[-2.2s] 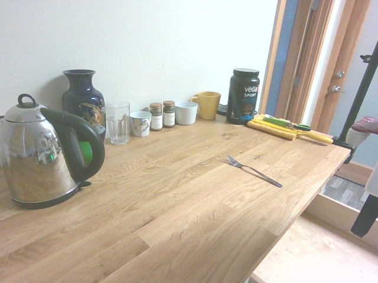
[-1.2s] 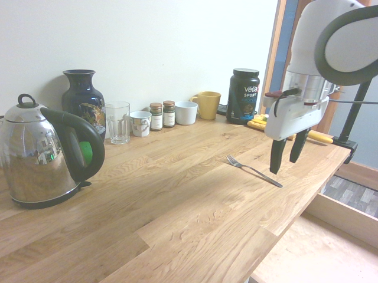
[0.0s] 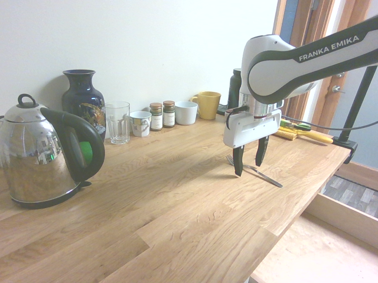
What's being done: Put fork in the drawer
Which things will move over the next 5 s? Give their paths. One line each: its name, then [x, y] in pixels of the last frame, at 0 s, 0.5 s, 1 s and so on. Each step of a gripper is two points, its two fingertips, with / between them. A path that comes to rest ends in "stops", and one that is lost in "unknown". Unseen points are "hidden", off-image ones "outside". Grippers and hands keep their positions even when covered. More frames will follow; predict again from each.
metal fork: [253, 170] [252, 171] [250, 172] [248, 169] [245, 155] [246, 159] [248, 175] stops
robot gripper: [239, 176]/[258, 166] [241, 175]/[255, 168] [243, 174]/[251, 170] [244, 171]/[248, 169] [240, 156]/[243, 155] [238, 145]/[242, 145] [239, 141]/[243, 140] [240, 152]/[248, 149] [242, 163]/[254, 158] [241, 171]/[259, 163] [239, 175]/[259, 166]

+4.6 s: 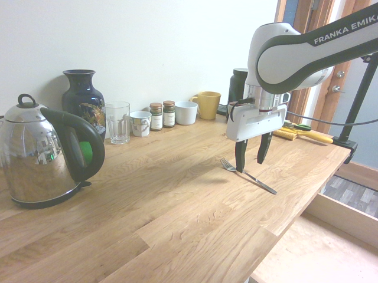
metal fork: [248, 175] [248, 175] [248, 175] [248, 175] [248, 175] [248, 176] [245, 165] [242, 159] [241, 153] [240, 147] [242, 139]
robot gripper: [240, 172]/[260, 164] [239, 175]/[259, 166] [238, 177]/[257, 168] [240, 176]/[250, 171] [243, 176]/[246, 174] [243, 177]/[246, 175] [239, 167]/[242, 165] [236, 161]/[240, 160] [234, 156]/[238, 155] [234, 150]/[237, 149] [235, 142]/[239, 141]

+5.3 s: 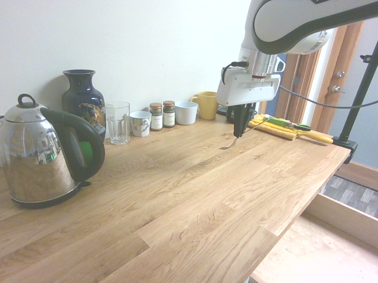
metal fork: [243, 133] [263, 137] [302, 149] [325, 164] [349, 179] [362, 199] [371, 230] [370, 262] [364, 279] [356, 281] [350, 278]
robot gripper: [237, 137]/[240, 136] [256, 140]/[260, 140] [292, 153]/[296, 152] [317, 167]/[321, 165] [341, 181]/[345, 179] [357, 201]/[361, 199] [368, 232]/[372, 229] [366, 264]/[369, 262] [360, 280]/[363, 278] [352, 282]/[356, 280] [346, 280]/[350, 278]

